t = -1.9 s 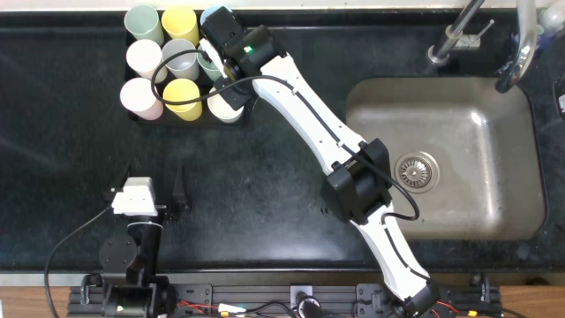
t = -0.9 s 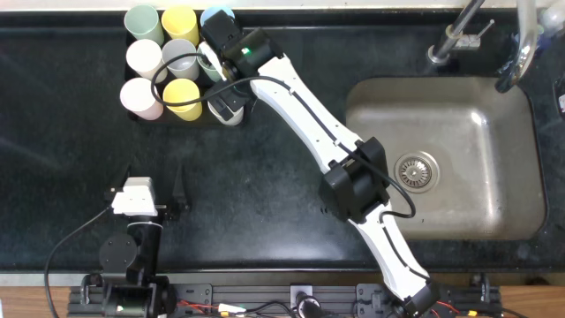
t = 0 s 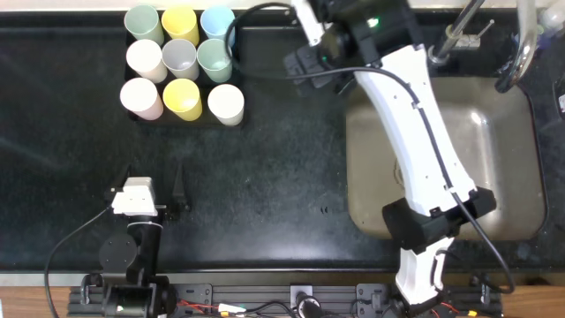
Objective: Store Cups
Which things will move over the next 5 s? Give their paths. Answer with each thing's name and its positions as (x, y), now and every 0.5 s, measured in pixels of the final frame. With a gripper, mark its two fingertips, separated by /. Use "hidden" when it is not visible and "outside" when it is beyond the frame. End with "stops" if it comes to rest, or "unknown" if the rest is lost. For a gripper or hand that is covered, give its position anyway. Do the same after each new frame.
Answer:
robot's right gripper: (303, 76)/(349, 48) (357, 75)/(413, 54) (413, 103)/(474, 104) (411, 140)/(467, 143) (411, 142)/(466, 145) (409, 147)/(465, 148) (421, 156)/(478, 162) (423, 158)/(479, 163) (408, 168)/(462, 169) (403, 163)/(454, 164) (403, 162)/(453, 164)

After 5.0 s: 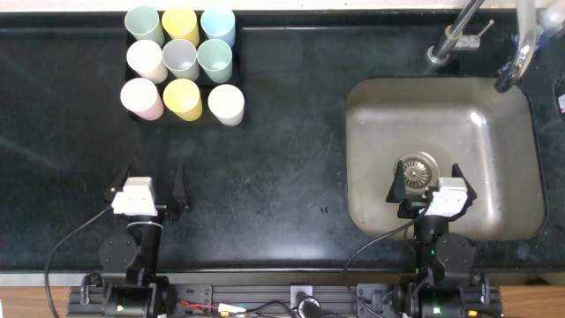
robot's left gripper: (131, 165)/(178, 166) (131, 165)/(178, 166) (131, 165)/(178, 166) (131, 165)/(178, 166) (131, 165)/(178, 166) (130, 164)/(178, 165) (130, 164)/(178, 165) (124, 166)/(173, 166) (188, 169)/(225, 197) (157, 163)/(199, 182) (147, 165)/(190, 181)

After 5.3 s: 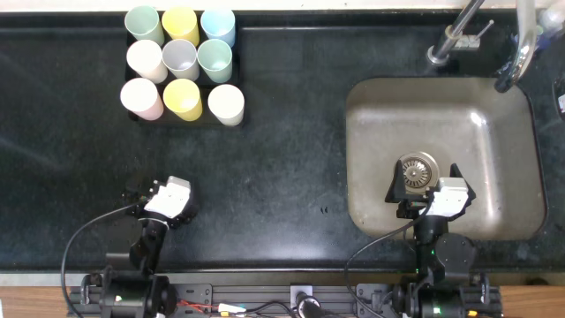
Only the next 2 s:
robot's left gripper: (147, 165)/(190, 181) (148, 165)/(190, 182) (146, 161)/(189, 176) (137, 158)/(184, 171) (137, 158)/(184, 171)

